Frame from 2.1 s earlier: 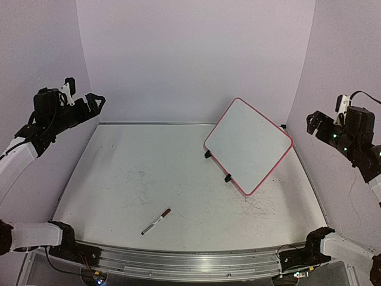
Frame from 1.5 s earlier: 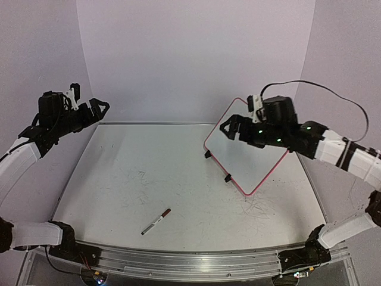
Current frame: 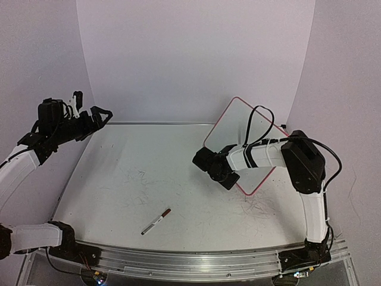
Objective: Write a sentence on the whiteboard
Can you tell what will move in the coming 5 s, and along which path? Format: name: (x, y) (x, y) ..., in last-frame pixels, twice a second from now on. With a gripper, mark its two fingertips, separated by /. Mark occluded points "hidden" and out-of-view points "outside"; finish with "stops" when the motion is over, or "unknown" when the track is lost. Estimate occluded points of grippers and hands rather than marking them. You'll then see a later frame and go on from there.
pink-framed whiteboard: (248, 145) (248, 145) (247, 145) (242, 143) (228, 141) (207, 149) (195, 154) (196, 154) (194, 154) (184, 154) (185, 154)
robot's left gripper: (96, 124)/(112, 114) (97, 125)/(112, 115) (99, 126)/(114, 116) (100, 128)/(115, 117) (102, 135)/(117, 124) (105, 147)/(119, 134) (114, 153)/(127, 141) (127, 161)/(141, 150) (133, 166)/(147, 157) (132, 166)/(146, 157) (137, 167)/(146, 162)
robot's right gripper: (221, 171)/(232, 180) (223, 173)/(230, 179) (226, 177)/(230, 179) (226, 177)/(229, 179) (224, 181)/(227, 182) (213, 190)/(216, 189) (201, 199)/(217, 193) (241, 157)/(263, 157) (246, 161)/(266, 159) (232, 160)/(252, 156) (213, 178)/(230, 176)

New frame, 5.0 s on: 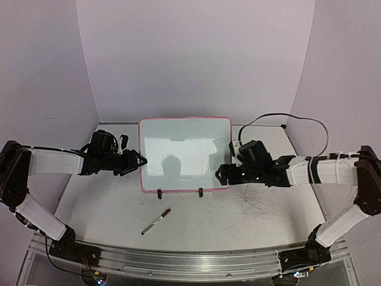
pink-framed whiteboard: (185, 154) (185, 154) (186, 155) (199, 157) (218, 157) (225, 156) (220, 158) (217, 158) (213, 159) (210, 159) (210, 160)
robot's left gripper: (136, 167)/(146, 161) (141, 167)/(144, 166) (138, 169)/(141, 168) (141, 173)/(142, 173) (155, 174)/(163, 172) (177, 171)/(182, 170) (185, 169)/(187, 169) (184, 169)/(184, 169) (178, 171)/(178, 171) (175, 171)/(175, 172) (169, 172)/(172, 173)
robot's right gripper: (217, 174)/(234, 172) (194, 196)/(206, 195) (199, 194)/(202, 193) (212, 196)/(215, 196) (238, 195)/(241, 195) (238, 195)/(241, 194) (237, 195)/(239, 194) (236, 194)/(238, 194) (234, 194)/(237, 194) (234, 194)/(237, 194) (229, 197)/(246, 195)

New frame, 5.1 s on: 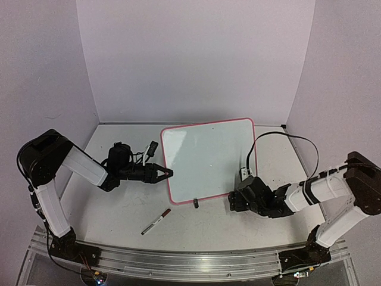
white marker: (155, 223) (155, 223) (155, 223) (155, 224) (158, 221) (170, 184) (183, 147) (192, 141) (193, 143) stops
red-brown marker cap: (166, 213) hidden hidden hidden hidden hidden (187, 119) (194, 120) (195, 122) stops
robot's left gripper: (168, 173)/(172, 173) (148, 181)/(160, 179) (150, 211)/(169, 216) (158, 216)/(166, 219) (159, 218)/(162, 220) (163, 190)/(166, 191) (178, 131)/(180, 130) (192, 128)/(195, 128) (189, 131)/(204, 129) (188, 118)/(199, 115) (192, 125)/(199, 123)
robot's right gripper: (229, 197)/(246, 195) (237, 183)/(259, 184) (230, 171)/(252, 165) (247, 166)/(265, 161) (239, 176)/(256, 168) (210, 184)/(228, 177) (183, 160)/(194, 158) (188, 146)/(193, 146) (189, 146)/(190, 146) (187, 149)/(188, 149) (187, 150)/(188, 149)

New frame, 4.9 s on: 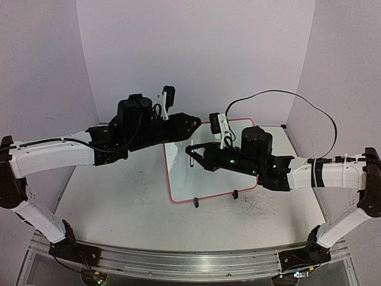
white marker: (192, 144) (191, 146) (183, 175) (190, 169) (192, 168) (193, 168) (192, 171) (185, 175) (185, 176) (185, 155) (197, 109)
red-brown marker cap: (193, 123) (190, 124) hidden hidden hidden (133, 193) stops
robot's left gripper: (192, 124)/(200, 123) (192, 126)/(195, 126) (130, 104)/(132, 102) (120, 174)/(123, 174) (127, 192)/(130, 192) (129, 193)/(136, 192) (127, 161)/(148, 154) (174, 171)/(191, 168) (183, 171)/(187, 170) (181, 153)/(183, 153) (188, 102)/(189, 101)
robot's right gripper: (187, 150)/(188, 149) (186, 152)/(187, 151) (180, 185)/(181, 184) (188, 175)/(189, 174) (190, 175)/(191, 174) (190, 175)/(192, 174) (191, 181)/(193, 179) (185, 184)/(186, 182) (186, 186)/(187, 184) (191, 179)/(206, 167) (211, 120)/(212, 129)

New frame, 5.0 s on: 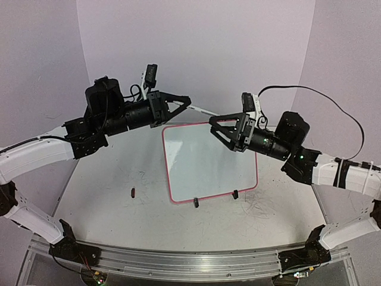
white marker: (197, 109) (202, 104) (204, 107) (205, 107) (205, 106) (204, 114) (204, 114) (204, 114) (207, 114) (234, 117) (259, 120)
robot's left gripper: (188, 102)/(189, 101) (192, 97)/(193, 96) (197, 101)/(197, 100) (199, 102)/(199, 101) (200, 101)/(200, 100) (199, 108)/(200, 107) (199, 109)/(200, 108) (199, 109)/(200, 108) (197, 114)/(200, 108) (150, 122)/(158, 113) (143, 137)/(156, 129)
robot's right gripper: (211, 120)/(212, 129) (209, 107)/(205, 113) (207, 106)/(204, 109) (204, 105)/(202, 108) (204, 105)/(202, 107) (203, 112)/(203, 114) (205, 110)/(203, 112) (203, 113)/(202, 115) (205, 111)/(205, 112) (247, 105)/(248, 105) (252, 119)/(253, 119)

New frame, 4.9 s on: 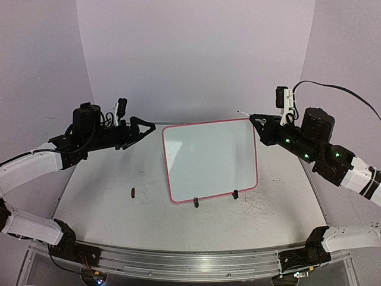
white marker: (258, 119) (264, 122) (262, 129) (256, 134) (248, 139) (244, 135) (239, 135) (234, 135) (218, 143) (208, 140) (204, 145)
robot's left gripper: (143, 135)/(154, 127) (139, 142)/(155, 135) (146, 141)/(162, 136) (150, 139)/(164, 137) (147, 133)/(157, 131) (162, 143)/(167, 141) (168, 144)/(169, 144) stops
robot's right gripper: (251, 117)/(253, 117) (256, 122)/(258, 122) (257, 128)/(259, 127) (247, 134)/(249, 133) (241, 137)/(242, 136) (237, 134)/(238, 134) (233, 134)/(234, 133) (227, 136)/(228, 135) (212, 142)/(213, 141) (201, 139)/(202, 138) (194, 148)/(195, 147)

